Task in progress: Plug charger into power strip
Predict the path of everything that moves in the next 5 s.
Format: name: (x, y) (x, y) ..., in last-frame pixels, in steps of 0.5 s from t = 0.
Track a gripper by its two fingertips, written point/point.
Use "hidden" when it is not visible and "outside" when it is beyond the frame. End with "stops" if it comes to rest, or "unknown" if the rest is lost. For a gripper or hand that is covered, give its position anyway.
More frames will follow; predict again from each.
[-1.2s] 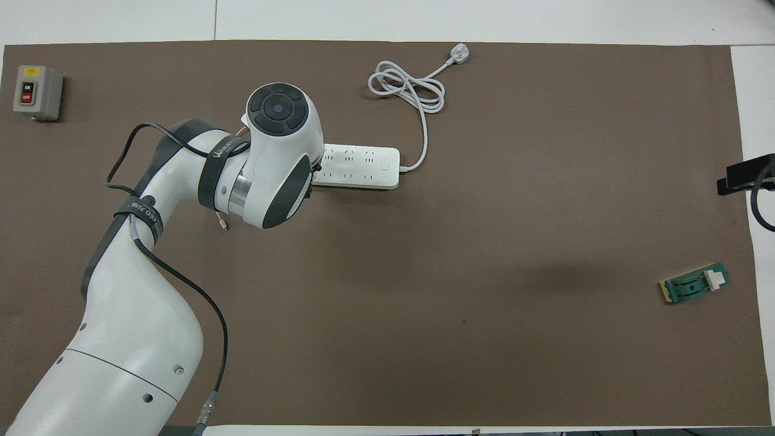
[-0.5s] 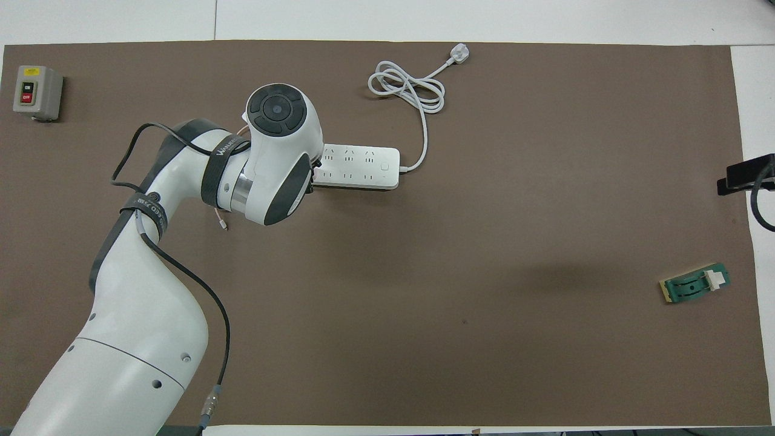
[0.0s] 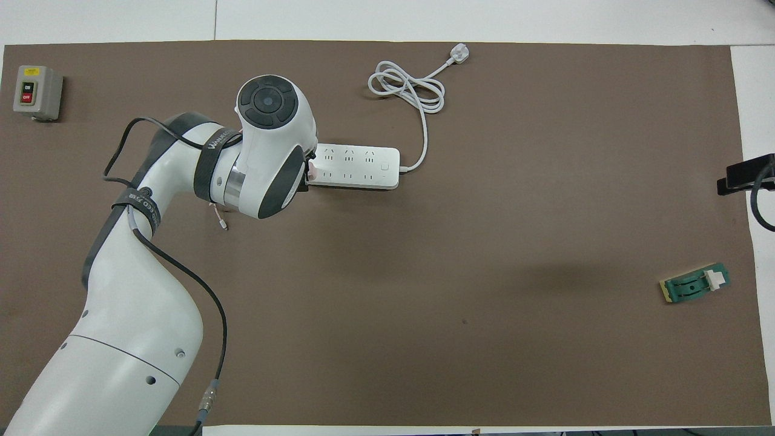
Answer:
robot's left gripper: (302, 134)/(304, 176) (287, 120)/(287, 167) (221, 108)/(201, 160) (148, 108)/(95, 143) (96, 122)/(30, 131) (84, 157)/(17, 161) (29, 187)/outside (24, 183)/outside (51, 196)/outside (58, 200)/outside (82, 202)/(15, 213)

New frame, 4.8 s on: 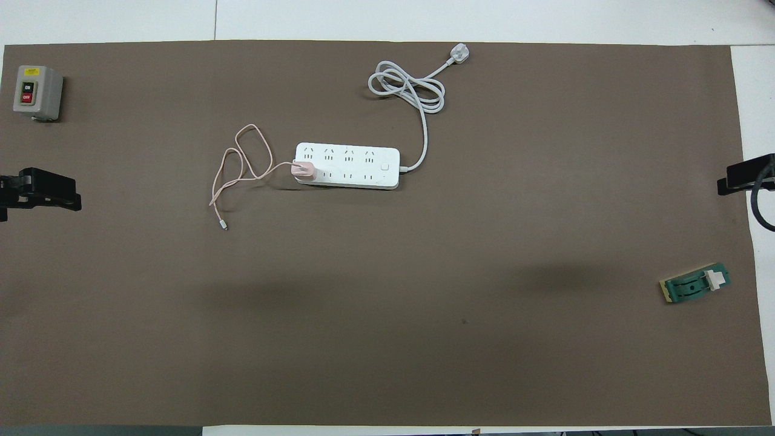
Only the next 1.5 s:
robot's left gripper: (75, 202)/(5, 213) (94, 203)/(27, 211) stops

